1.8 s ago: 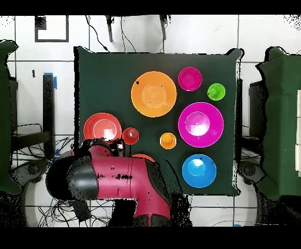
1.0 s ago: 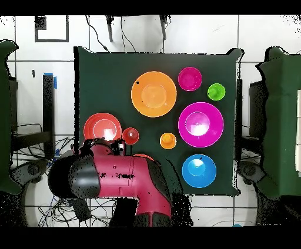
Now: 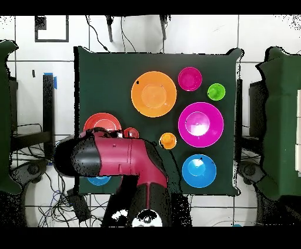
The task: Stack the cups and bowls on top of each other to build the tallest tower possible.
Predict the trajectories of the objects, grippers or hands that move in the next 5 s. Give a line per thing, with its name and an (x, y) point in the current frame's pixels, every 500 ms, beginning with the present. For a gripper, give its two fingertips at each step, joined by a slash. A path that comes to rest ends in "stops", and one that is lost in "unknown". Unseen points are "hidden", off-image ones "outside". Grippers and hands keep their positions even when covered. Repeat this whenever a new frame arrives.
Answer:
gripper: (107, 131)/(119, 131) (108, 120)/(119, 120) (108, 109)/(119, 110) (108, 103)/(119, 103) (109, 103)/(119, 103) (109, 103)/(119, 103) (108, 106)/(118, 106) (110, 111)/(120, 111) (112, 115)/(122, 115) (115, 123)/(125, 124) (119, 123)/(128, 124)

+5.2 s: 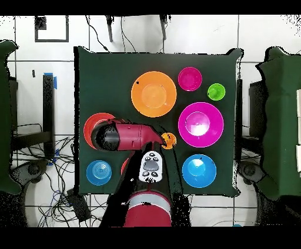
small red cup: hidden hidden (131, 136) (131, 136) (131, 136) (131, 136) (132, 137) (136, 141) (136, 139) (134, 134) hidden
gripper: (120, 123)/(129, 124) (120, 128)/(129, 129) (121, 133)/(129, 135) (121, 136)/(130, 138) (122, 139)/(130, 140) (122, 139)/(130, 141) (124, 140)/(131, 142) (128, 141)/(128, 141) (128, 141)/(128, 141) (125, 136)/(125, 136) (124, 123)/(124, 123)

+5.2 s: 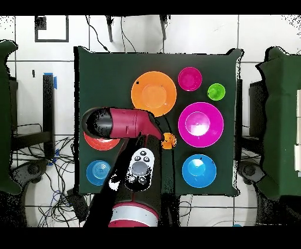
gripper: (125, 118)/(125, 118) (128, 105)/(128, 105) (127, 91)/(127, 91) (136, 88)/(136, 88) (138, 91)/(138, 91) (138, 95)/(138, 95) (138, 98)/(138, 98) (140, 97)/(140, 97) (143, 94)/(143, 94) (143, 90)/(143, 90) (142, 90)/(142, 90)

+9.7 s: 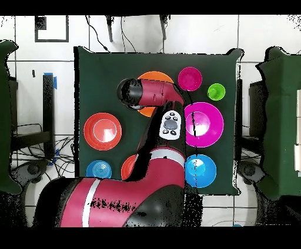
gripper: (145, 95)/(145, 95) (145, 96)/(145, 96) (145, 96)/(145, 96) (145, 96)/(145, 96) (145, 96)/(145, 96) (141, 95)/(149, 97) (141, 95)/(149, 97) (141, 95)/(149, 97) (139, 91)/(147, 93) (138, 85)/(147, 88) (137, 83)/(146, 86)

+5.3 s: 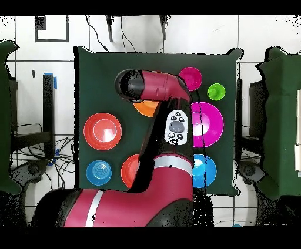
gripper: (140, 83)/(149, 86) (150, 84)/(159, 87) (160, 83)/(168, 86) (166, 84)/(174, 87) (168, 84)/(176, 87) (165, 84)/(173, 86) (161, 87)/(170, 90) (163, 91)/(172, 94) (171, 96)/(180, 100) (177, 104)/(186, 107) (175, 107)/(184, 110)

